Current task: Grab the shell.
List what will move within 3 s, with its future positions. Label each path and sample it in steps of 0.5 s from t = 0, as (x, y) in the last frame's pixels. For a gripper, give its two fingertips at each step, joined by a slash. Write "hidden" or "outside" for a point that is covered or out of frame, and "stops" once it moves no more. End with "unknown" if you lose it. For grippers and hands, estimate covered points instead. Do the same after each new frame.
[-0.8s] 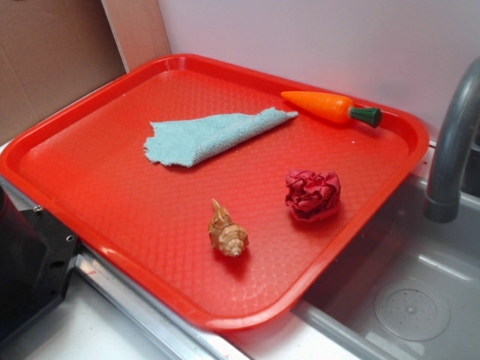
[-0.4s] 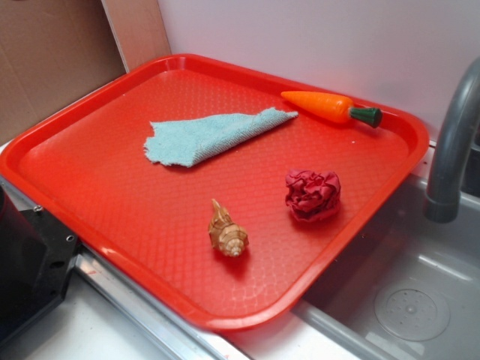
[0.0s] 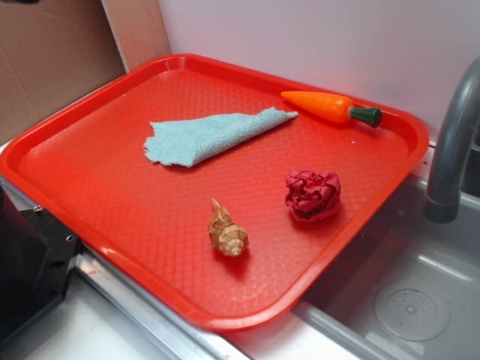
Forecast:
tan spiral seashell: (227, 233) (227, 233) (227, 233) (238, 231) (233, 224) (182, 142) (146, 65)
robot's right gripper: outside/(33, 1) (28, 76)/(107, 66) (136, 172)/(216, 161) (196, 250)/(269, 246) (214, 249)/(268, 245) (170, 162)/(222, 164) (114, 50)/(160, 49)

